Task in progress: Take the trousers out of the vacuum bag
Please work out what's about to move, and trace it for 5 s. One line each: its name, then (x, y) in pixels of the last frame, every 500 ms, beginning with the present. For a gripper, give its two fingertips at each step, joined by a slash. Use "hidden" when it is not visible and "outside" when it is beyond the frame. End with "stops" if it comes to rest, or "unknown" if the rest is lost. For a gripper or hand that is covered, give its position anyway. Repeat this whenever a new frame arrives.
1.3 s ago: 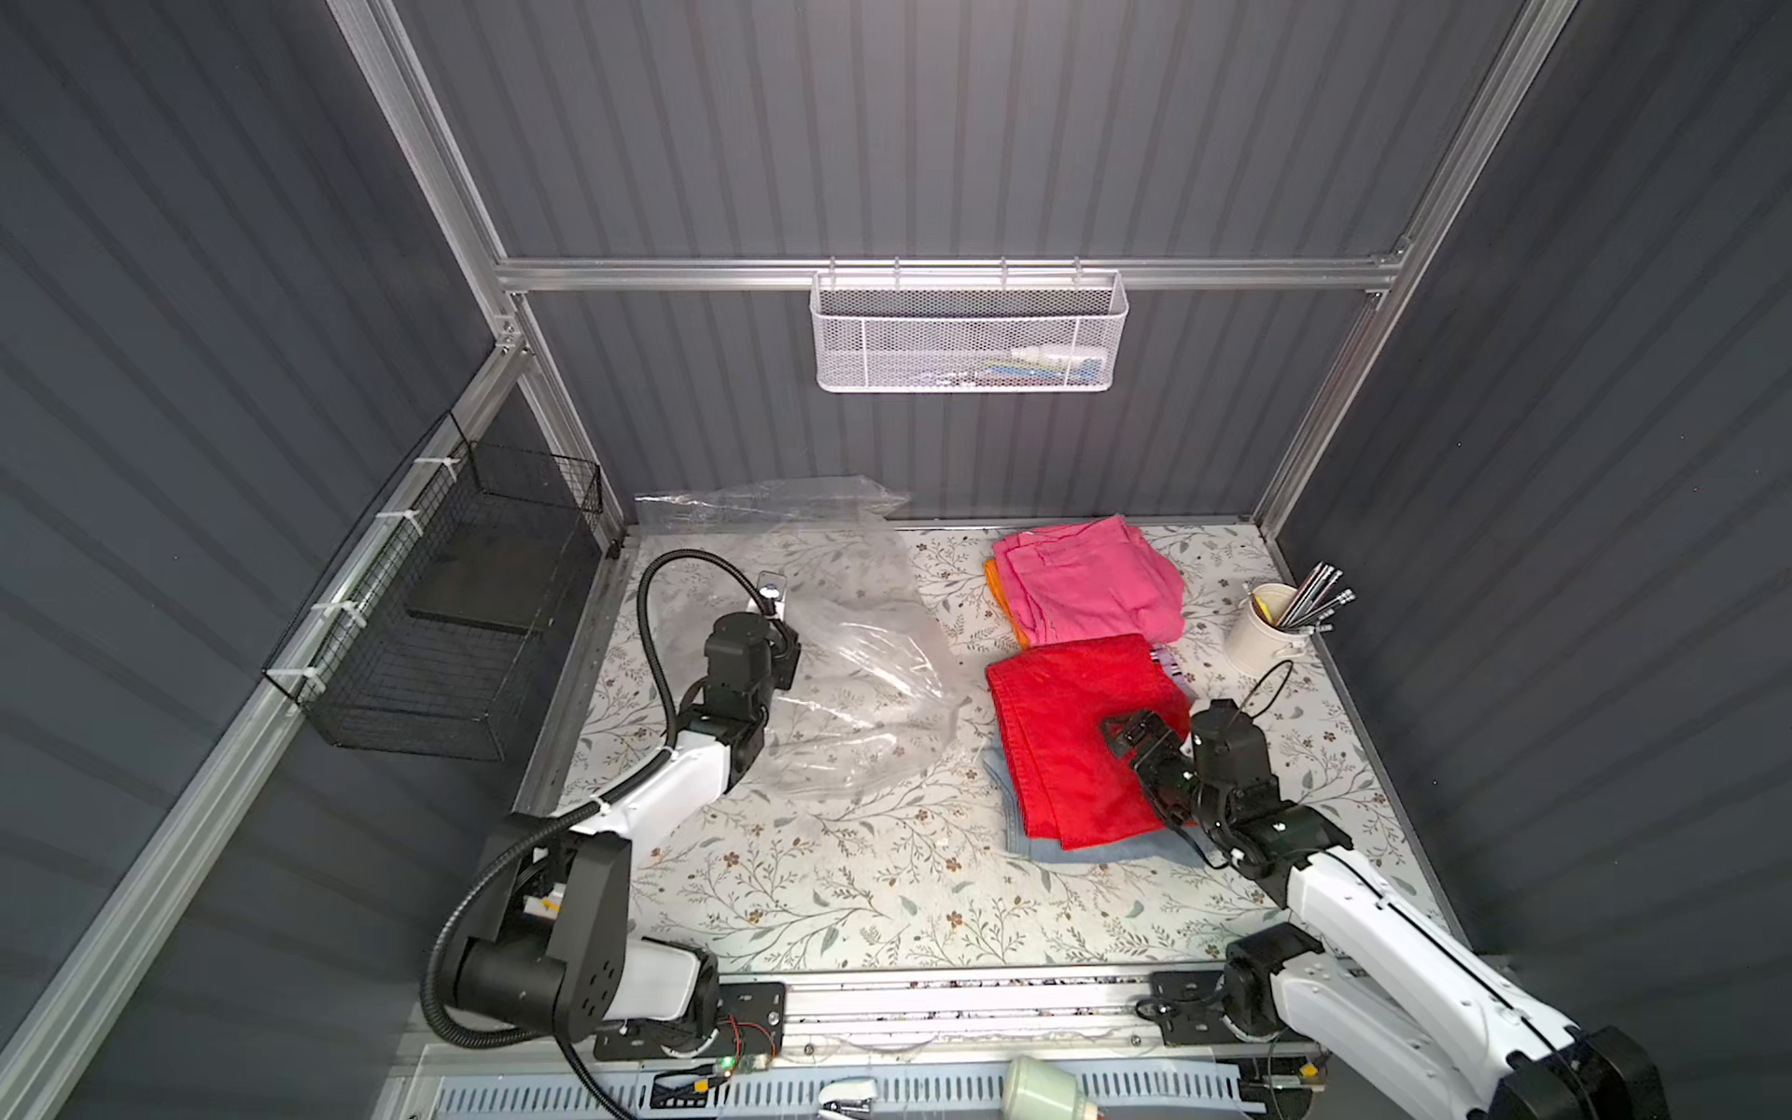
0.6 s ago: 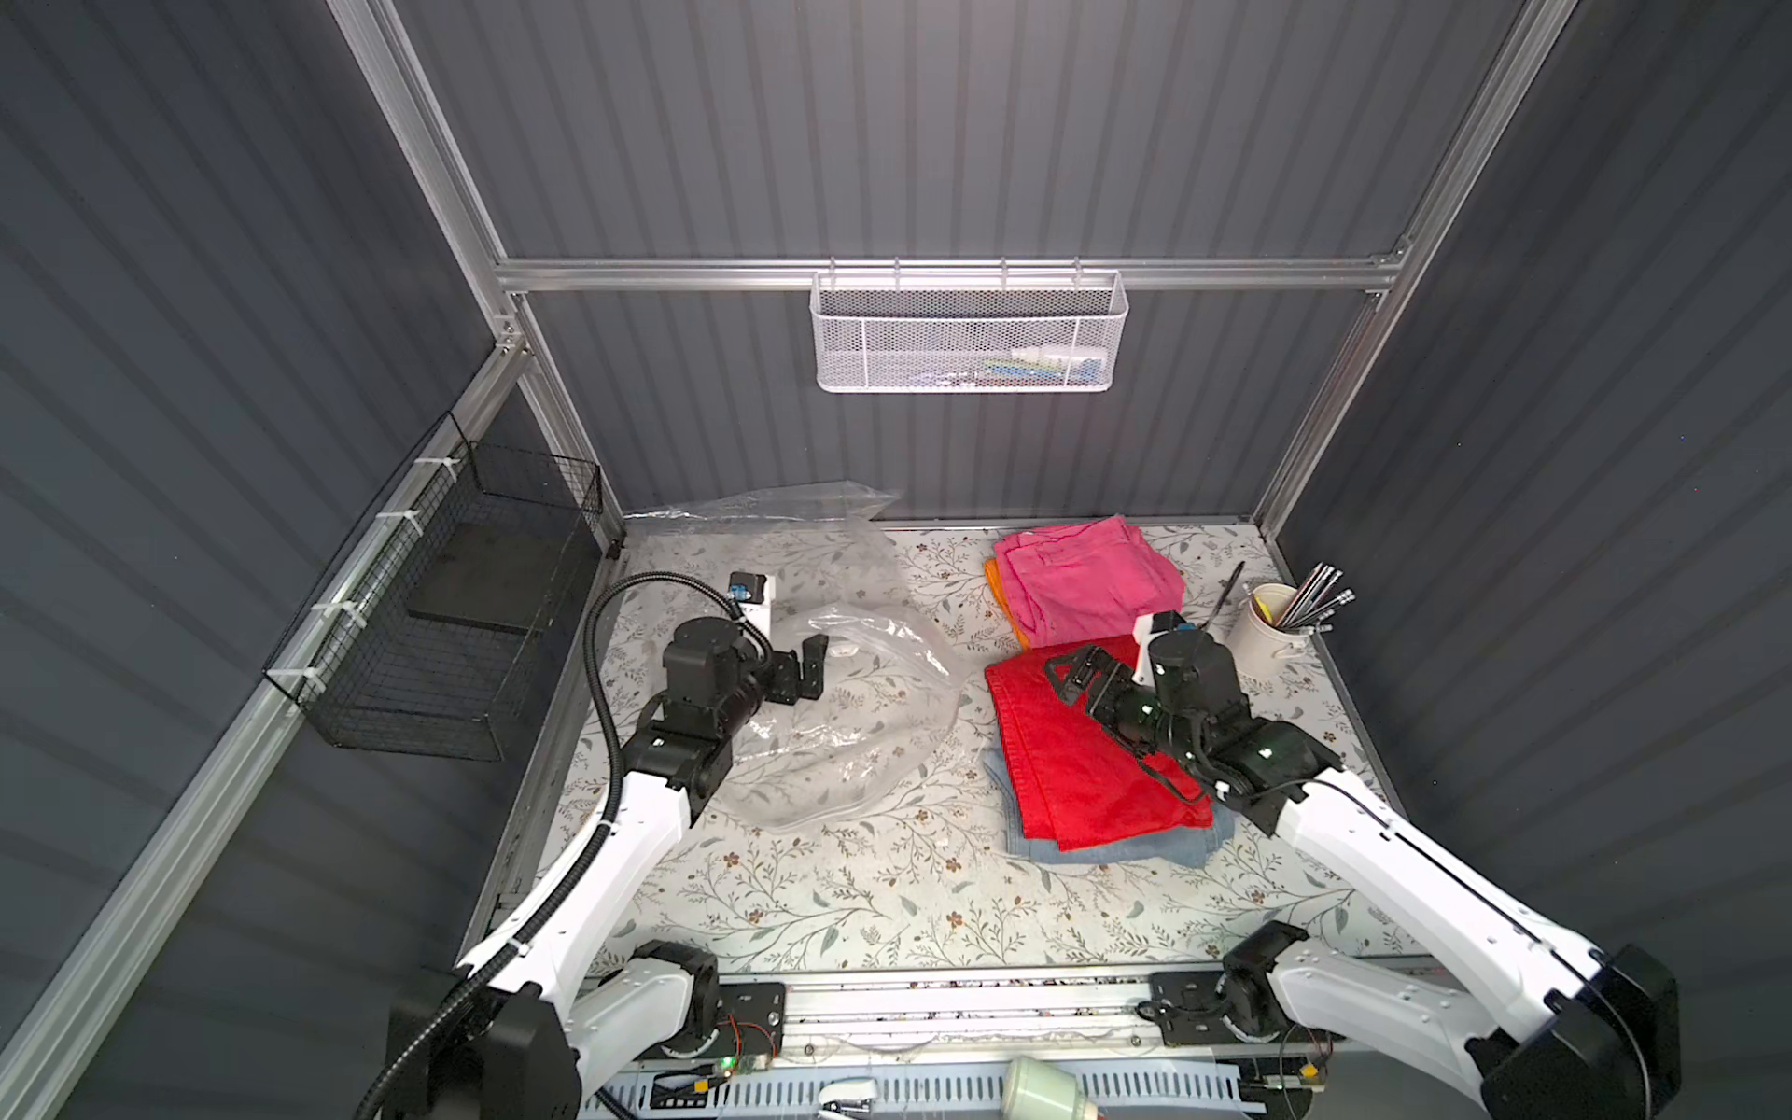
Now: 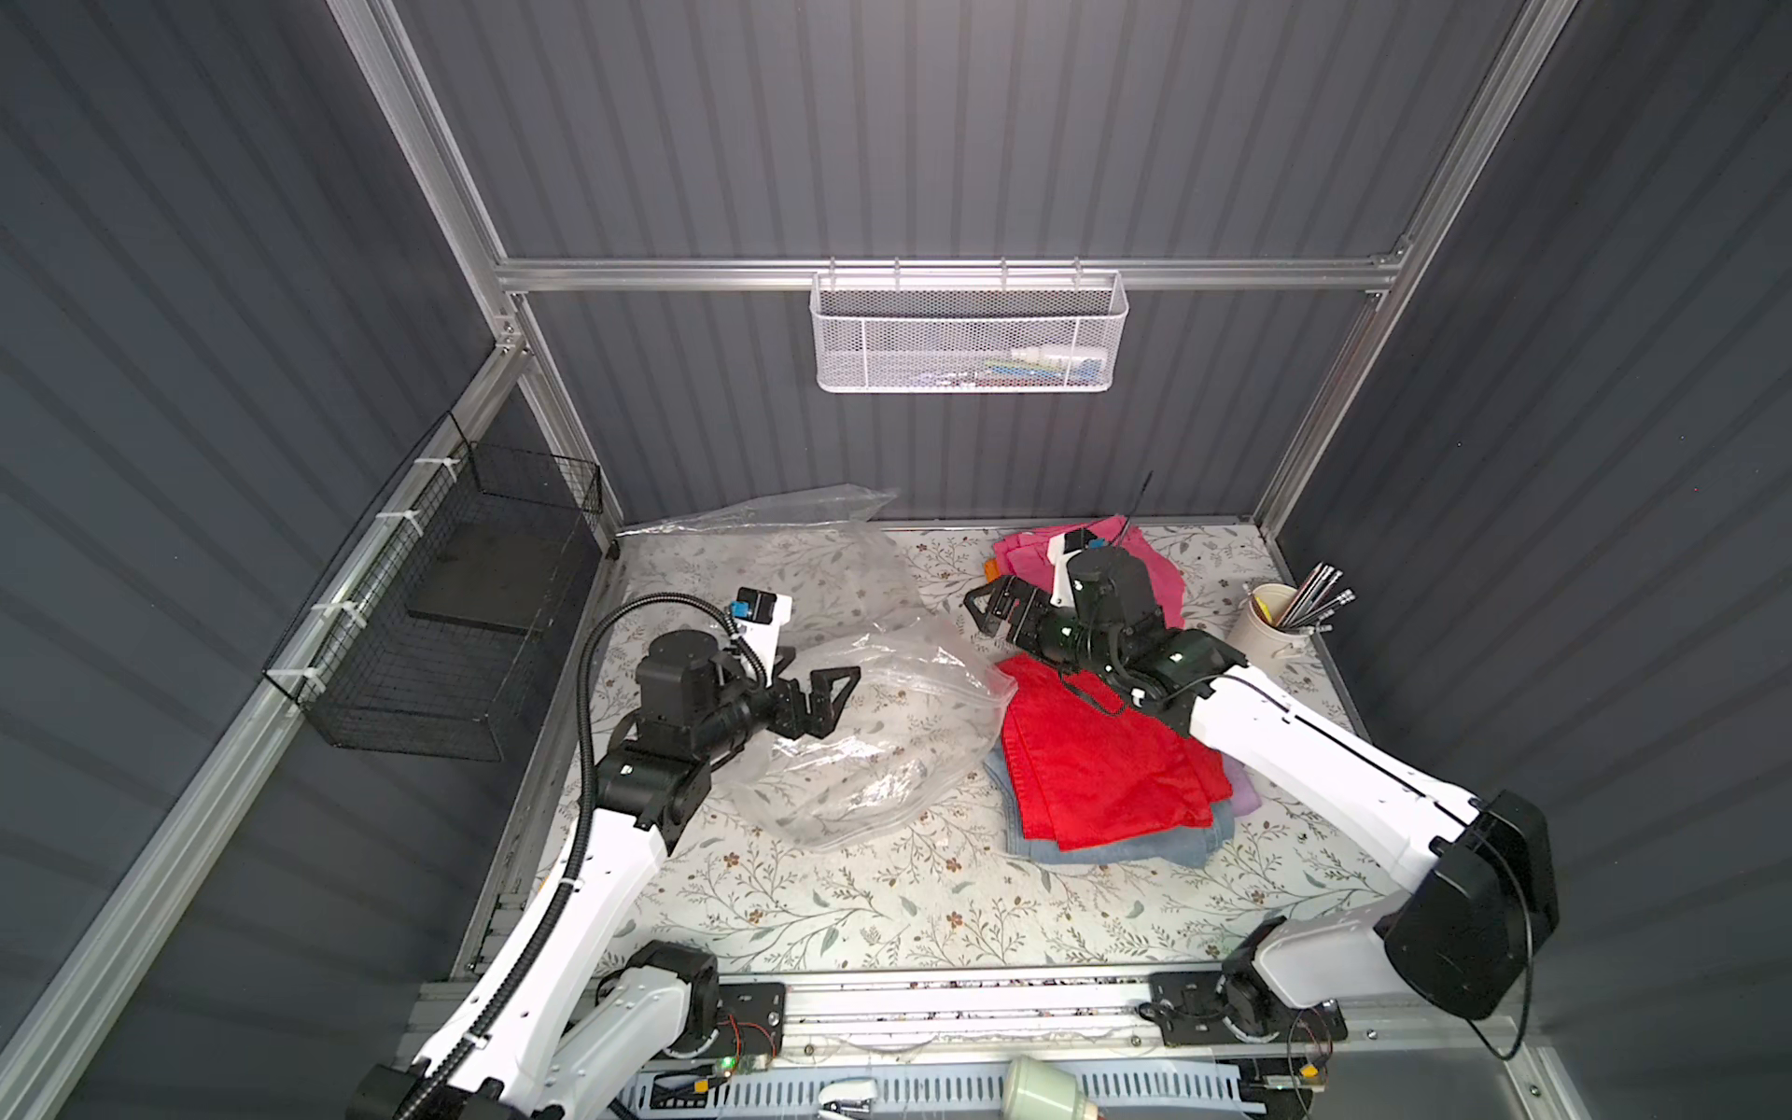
clear plastic vacuum bag: (809, 669) (805, 669) (782, 666) (770, 665) (770, 667) (770, 671) (772, 683) stops
robot's left gripper: (799, 653)/(859, 673) (764, 629)/(832, 628) (711, 636)/(784, 621) (733, 638)/(801, 624) (751, 652)/(816, 639) (768, 692)/(828, 676) (772, 765)/(829, 743) (774, 739)/(830, 717) (775, 738)/(830, 714) (781, 820)/(833, 789) (777, 835)/(829, 803)
robot's right gripper: (967, 599)/(1020, 628) (979, 670)/(1024, 695) (933, 710)/(942, 716) (947, 753)/(961, 764) (943, 635)/(976, 655) (866, 707)/(899, 721) (905, 739)/(936, 759) (892, 718)/(925, 734) (899, 756)/(930, 773) (900, 749)/(929, 769) (909, 734)/(940, 754)

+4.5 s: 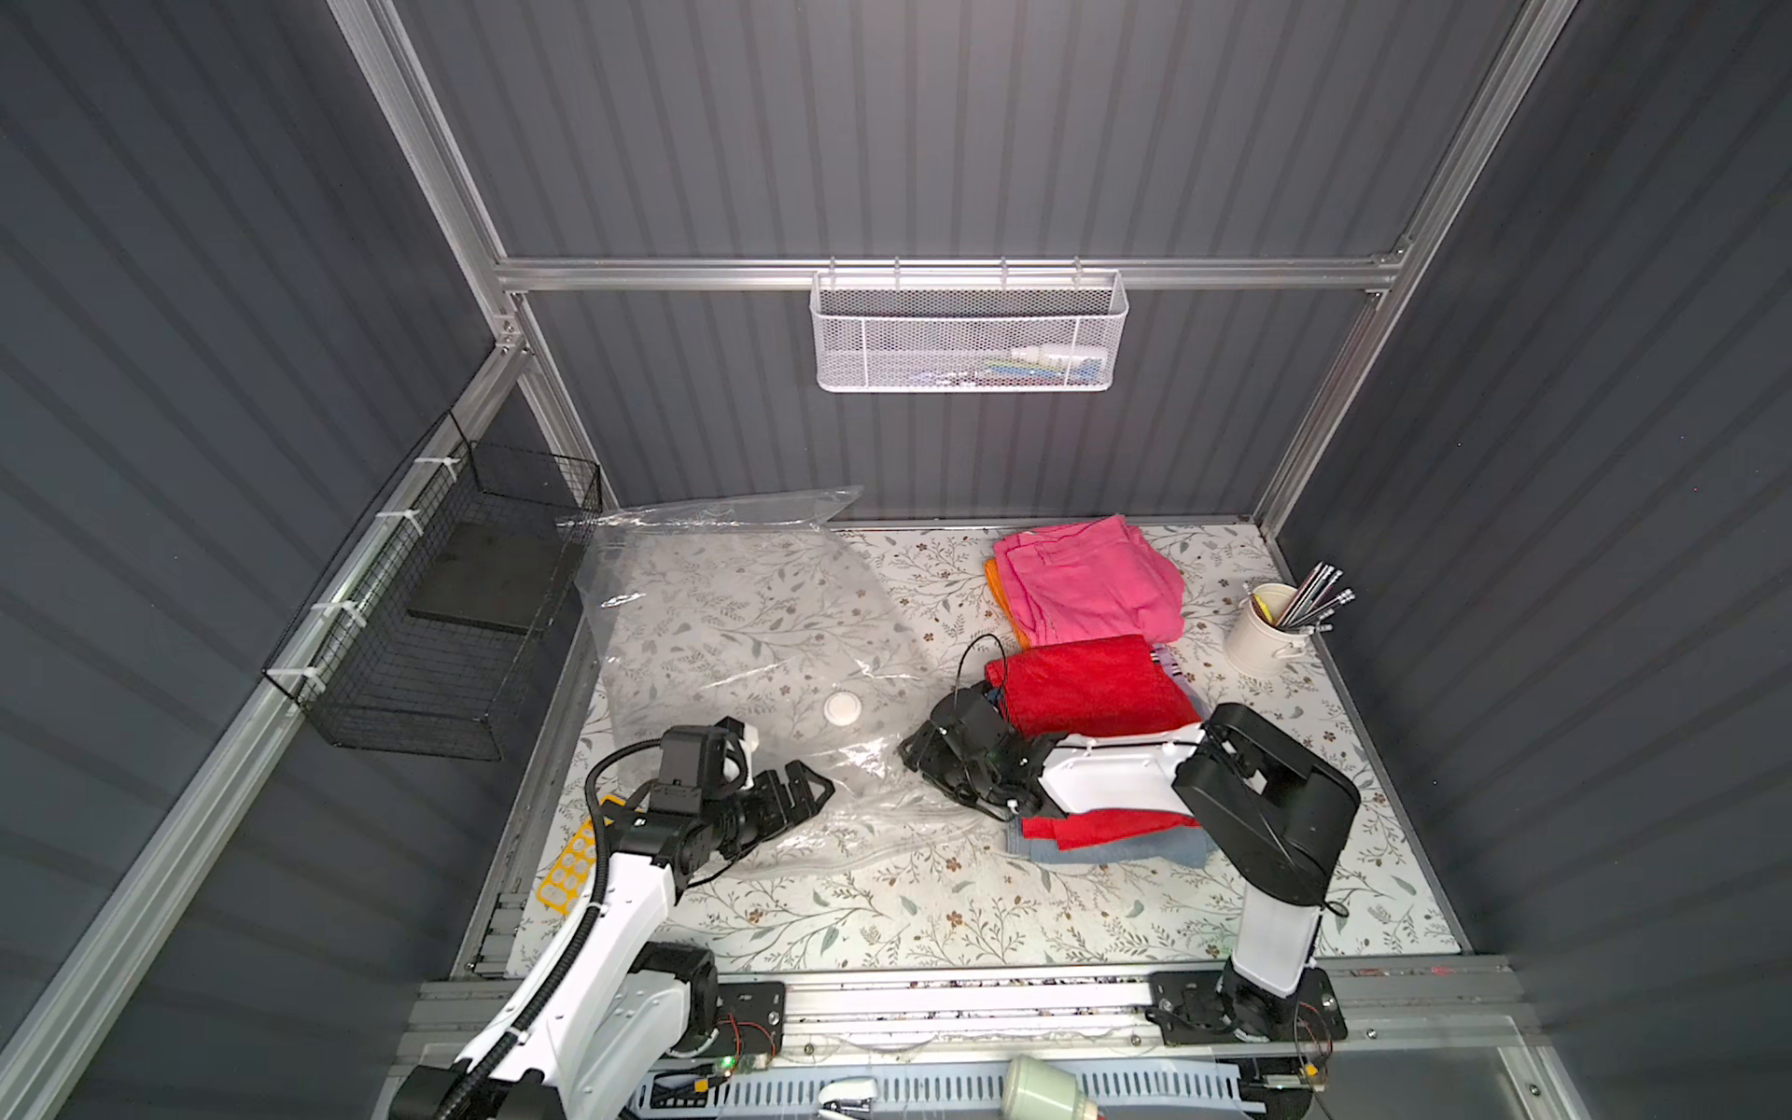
robot's left gripper: (781, 820)/(833, 789) (777, 835)/(829, 803) (756, 713)/(813, 694) (765, 718)/(819, 695) (792, 819)/(837, 791) (797, 811)/(843, 783) (811, 827)/(857, 803) (799, 875)/(848, 845) (787, 789)/(844, 771) (697, 697)/(772, 685) (673, 717)/(744, 706)
robot's right gripper: (900, 749)/(929, 769) (909, 734)/(940, 754) (949, 631)/(1005, 647) (978, 660)/(1040, 666) (878, 738)/(942, 743) (861, 736)/(923, 751) (862, 709)/(920, 732) (864, 694)/(918, 721) (891, 647)/(951, 662) (1117, 647)/(1196, 659) (1186, 692)/(1265, 710)

